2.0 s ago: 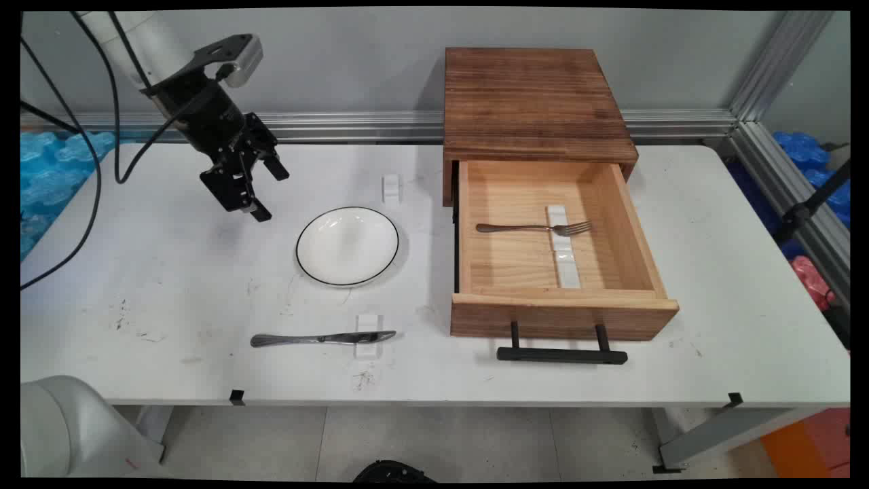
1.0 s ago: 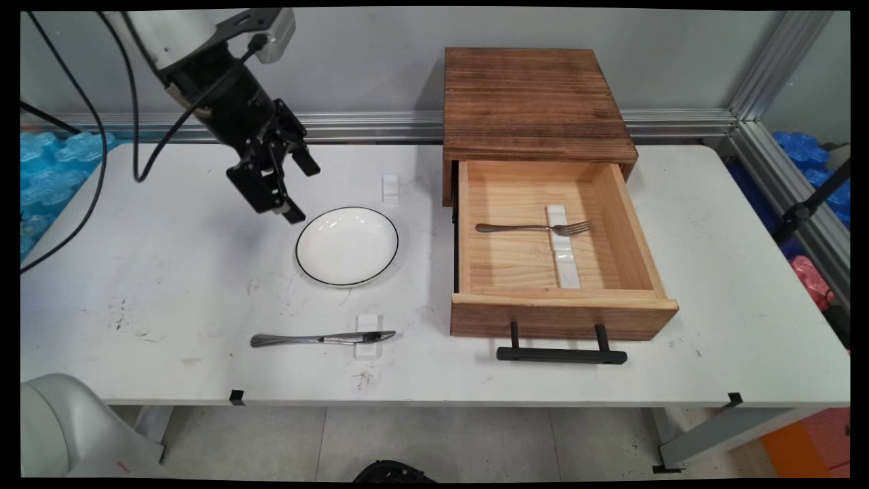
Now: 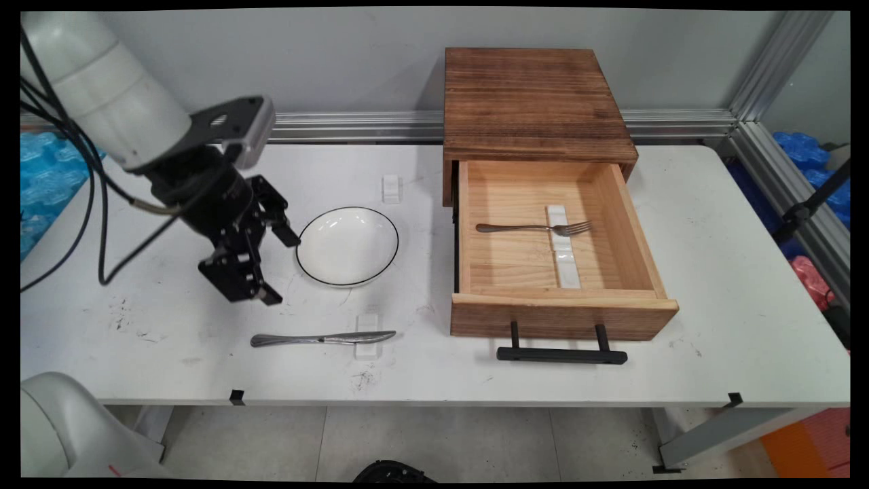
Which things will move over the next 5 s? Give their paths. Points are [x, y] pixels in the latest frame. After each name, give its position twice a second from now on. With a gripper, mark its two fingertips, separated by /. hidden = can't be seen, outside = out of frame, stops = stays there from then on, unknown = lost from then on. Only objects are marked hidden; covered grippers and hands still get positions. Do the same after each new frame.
black robot gripper: [276, 302]/[296, 244] [285, 332]/[302, 274] [292, 349]/[308, 291] [303, 356]/[315, 300] [313, 359]/[319, 303] [316, 360]/[322, 305] [319, 361]/[325, 307] [321, 359]/[327, 313] [324, 352]/[328, 327] [326, 346]/[329, 338] [326, 344]/[329, 336]

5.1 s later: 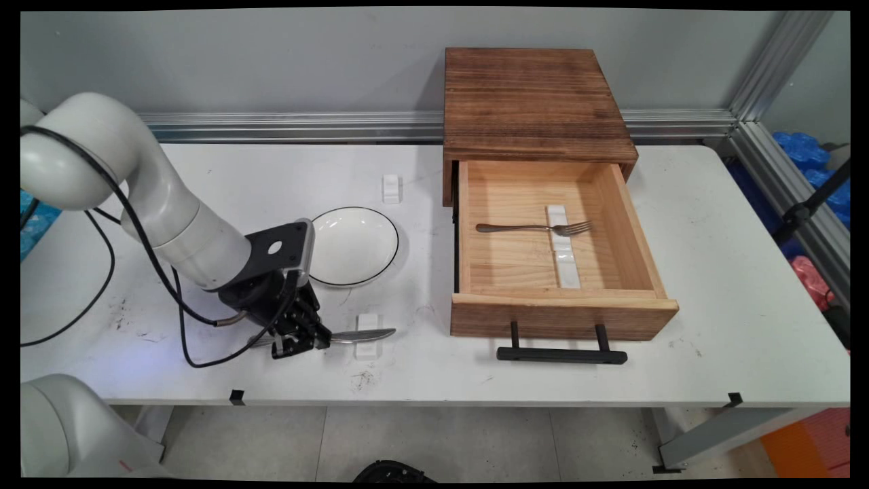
silver table knife: [323, 338] [327, 323] [323, 299] [333, 273] [396, 238] [458, 216] [519, 211] [560, 216] [575, 228] [569, 243] [563, 251]
black robot gripper: [326, 344]/[329, 336] [330, 330]/[332, 322] [327, 306]/[329, 298] [335, 281]/[339, 272] [397, 246]/[400, 236] [457, 224]/[460, 215] [518, 219]/[519, 210] [561, 224]/[562, 214] [577, 236]/[576, 227] [571, 251]/[569, 241] [564, 259]/[563, 250]

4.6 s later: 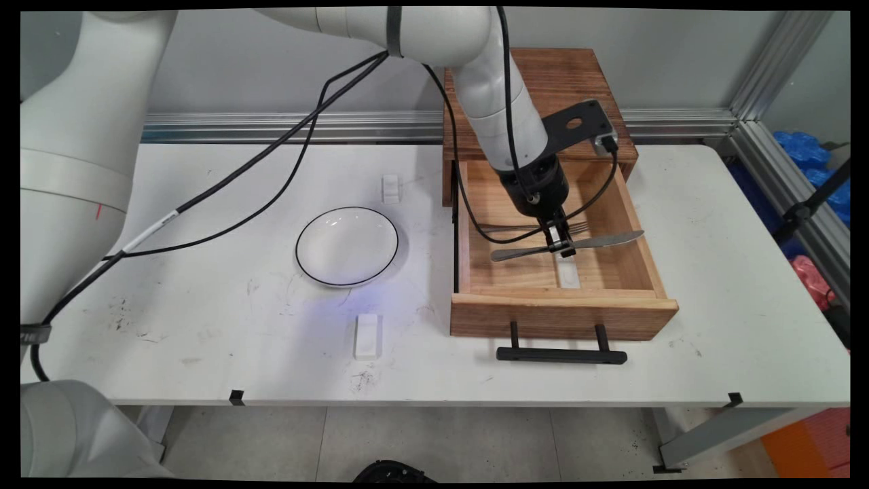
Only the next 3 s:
silver table knife: [568, 246] [562, 252] [557, 258] [552, 264] [548, 267] [546, 271] [544, 275]
black robot gripper: [569, 254]/[568, 244] [563, 260]/[562, 251] [556, 266]/[556, 257] [550, 271]/[550, 263] [546, 274]/[546, 266] [546, 278]/[546, 269] [547, 283]/[547, 272]

